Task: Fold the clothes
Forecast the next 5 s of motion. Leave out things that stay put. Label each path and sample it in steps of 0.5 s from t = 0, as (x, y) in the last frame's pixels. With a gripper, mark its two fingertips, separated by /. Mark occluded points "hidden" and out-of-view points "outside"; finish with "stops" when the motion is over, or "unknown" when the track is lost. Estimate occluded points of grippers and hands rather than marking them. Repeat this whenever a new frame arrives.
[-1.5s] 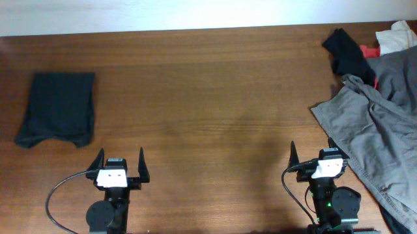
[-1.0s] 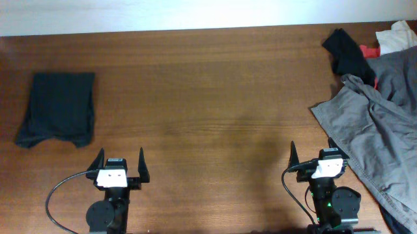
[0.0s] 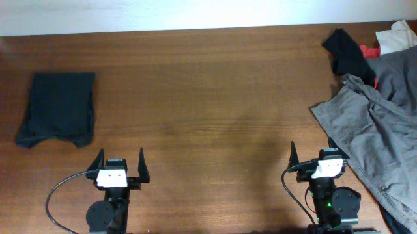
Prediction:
grey shorts: (383, 124) (383, 124) (383, 124) (383, 124) (383, 124) (383, 124) (383, 124) (383, 123) (376, 117) (358, 109) (332, 102)
long black garment: (351, 58) (351, 58) (351, 58) (351, 58) (351, 58) (351, 58) (351, 58) (351, 58) (349, 57) (346, 55) (338, 55)
red garment: (377, 110) (377, 110) (377, 110) (377, 110) (377, 110) (377, 110) (377, 110) (377, 110) (375, 111) (372, 114) (362, 117)
white garment: (399, 116) (399, 116) (399, 116) (399, 116) (399, 116) (399, 116) (399, 116) (399, 116) (398, 117) (397, 120) (392, 121)
robot's right gripper: (293, 142)/(328, 139) (293, 142)/(328, 139) (324, 147)/(365, 151) (340, 127)/(386, 138) (333, 110)/(371, 121) (330, 109)/(348, 115) (315, 110)/(333, 116) (322, 112)/(322, 112) (328, 92)/(329, 92) (279, 66)/(280, 67) (213, 51)/(234, 53)

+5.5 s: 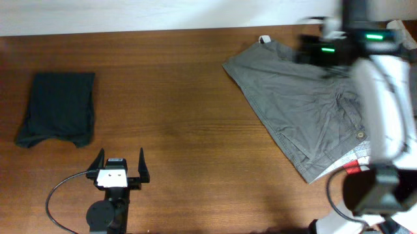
robot's left gripper: (104, 150)/(140, 149) (104, 150)/(140, 149) (125, 139)/(161, 152) (144, 88)/(177, 108) (224, 59)/(248, 78) (246, 73)/(246, 73) (252, 83)/(252, 83) (245, 90)/(245, 90) (233, 87)/(233, 87) (241, 84)/(241, 84) (272, 113)/(272, 113)
robot's right gripper: (309, 57)/(342, 68) (395, 101)/outside (390, 98)/(413, 123) stops

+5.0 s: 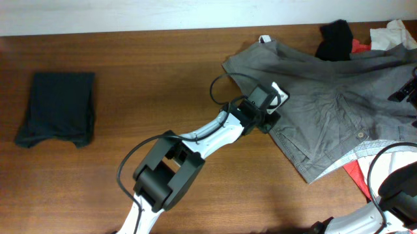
grey shorts: (329, 101) (327, 101) (325, 99) (325, 99) (325, 99) (325, 99) (284, 99) (236, 105) stops
long black garment: (338, 55) (338, 55) (338, 55) (338, 55) (338, 55) (338, 55) (336, 69) (331, 92) stops
robot's left gripper: (272, 113)/(272, 113) (267, 118)/(267, 118) (224, 101)/(224, 101) (215, 92)/(215, 92) (267, 113)/(267, 113) (260, 115)/(260, 115) (203, 99)/(203, 99) (161, 87)/(161, 87) (201, 90)/(201, 90) (214, 109)/(214, 109) (194, 133)/(194, 133)

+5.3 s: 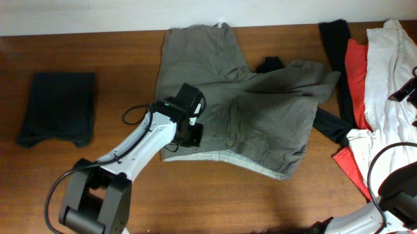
grey shorts: (236, 105) (236, 105) (219, 111) (212, 113) stops
robot's left gripper: (189, 140)/(189, 140) (173, 143)/(173, 143) (134, 131)/(134, 131) (125, 101)/(125, 101) (182, 89)/(182, 89) (201, 86)/(201, 86) (205, 96)/(205, 96) (205, 96)/(205, 96) (205, 96)/(205, 96) (202, 98)/(202, 98) (201, 98)/(201, 98)
robot's right gripper: (390, 98)/(413, 122) (390, 98)/(413, 122) (390, 98)/(413, 122) (390, 98)/(413, 122) (390, 98)/(413, 122) (388, 95)/(410, 120) (351, 112)/(351, 112) (325, 128)/(325, 128) (310, 131)/(310, 131) (327, 111)/(328, 111) (364, 102)/(368, 104)

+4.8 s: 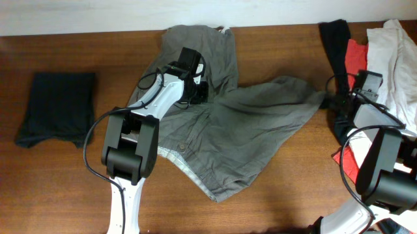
long black garment: (336, 90) (337, 89) (337, 89) (337, 85) (339, 79) (354, 84) (360, 86) (360, 86) (360, 86) (360, 86) (358, 79)
red garment: (358, 114) (358, 114) (358, 114) (356, 112) (356, 109) (372, 116) (378, 118) stops
white garment: (390, 118) (390, 118) (390, 118) (390, 118) (390, 118) (397, 125) (399, 127) stops
robot's right gripper: (345, 101)/(349, 103) (372, 96)/(376, 99) (334, 92)/(354, 106) (315, 85)/(334, 101) (329, 74)/(349, 91) (374, 85)/(391, 106) (358, 63)/(370, 82) (319, 96)/(320, 96) (325, 110)/(325, 110) (326, 113)/(326, 113) (328, 88)/(328, 88)

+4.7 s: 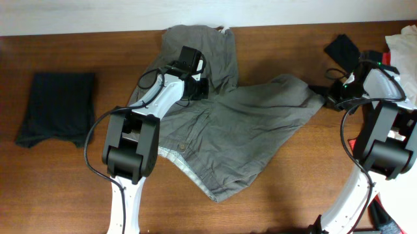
grey shorts: (212, 113) (212, 113) (212, 113) (212, 113) (212, 113) (212, 113) (210, 113) (200, 110) (195, 108) stops
long black garment: (360, 84) (357, 76) (362, 73) (365, 75) stops
robot's left gripper: (201, 93)/(201, 93) (201, 92)/(201, 92) (201, 92)/(201, 92) (202, 81)/(202, 81) (228, 121)/(228, 121) (227, 167)/(227, 167) (208, 186)/(208, 186) (168, 170)/(168, 170) (159, 111)/(159, 111) (167, 81)/(167, 81) (175, 92)/(175, 92)
robot's right gripper: (326, 105)/(326, 105) (332, 79)/(332, 79) (344, 64)/(355, 74) (364, 30)/(383, 49) (364, 29)/(383, 48) (364, 30)/(383, 48) (364, 30)/(383, 48) (364, 30)/(383, 48) (364, 30)/(383, 48) (361, 33)/(380, 53) (307, 34)/(308, 34)

